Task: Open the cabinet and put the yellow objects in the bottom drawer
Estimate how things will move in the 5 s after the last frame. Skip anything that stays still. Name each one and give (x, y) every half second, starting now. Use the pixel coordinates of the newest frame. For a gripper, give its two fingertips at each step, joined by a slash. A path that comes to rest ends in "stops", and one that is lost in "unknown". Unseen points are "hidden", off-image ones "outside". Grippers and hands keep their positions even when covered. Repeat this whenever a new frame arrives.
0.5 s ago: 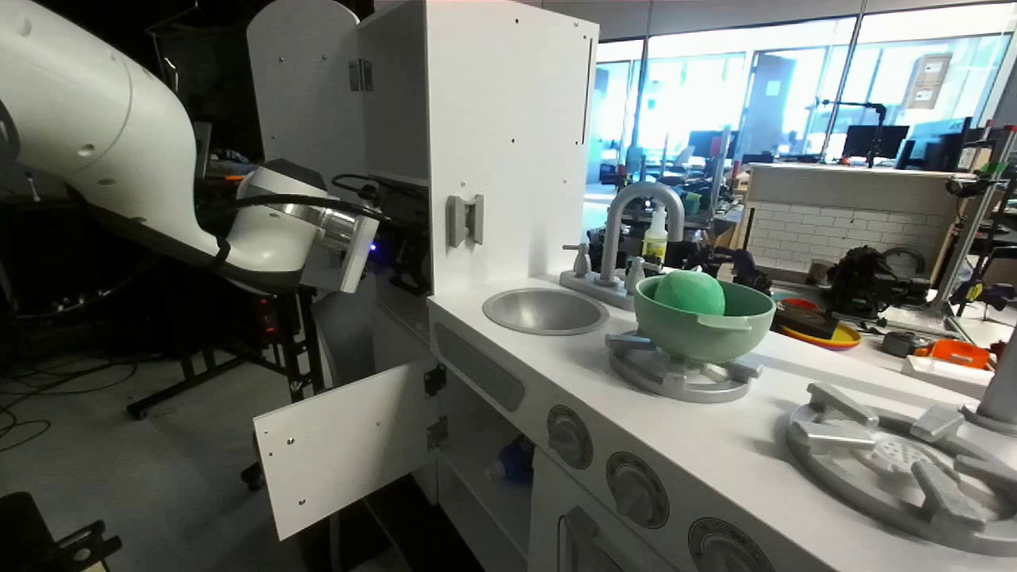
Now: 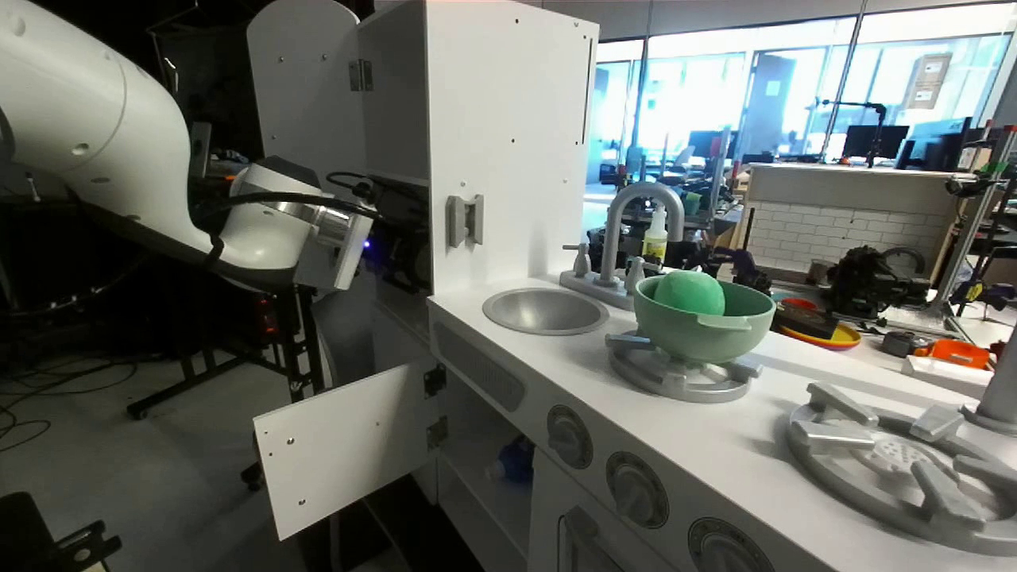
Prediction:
gripper: (460, 244)/(442, 286) (429, 234)/(409, 276) (409, 216)/(382, 258) (366, 210)/(327, 246) (294, 233)/(236, 262) (238, 216)/(166, 238) (127, 218)/(27, 227) (57, 150)/outside outside outside outside

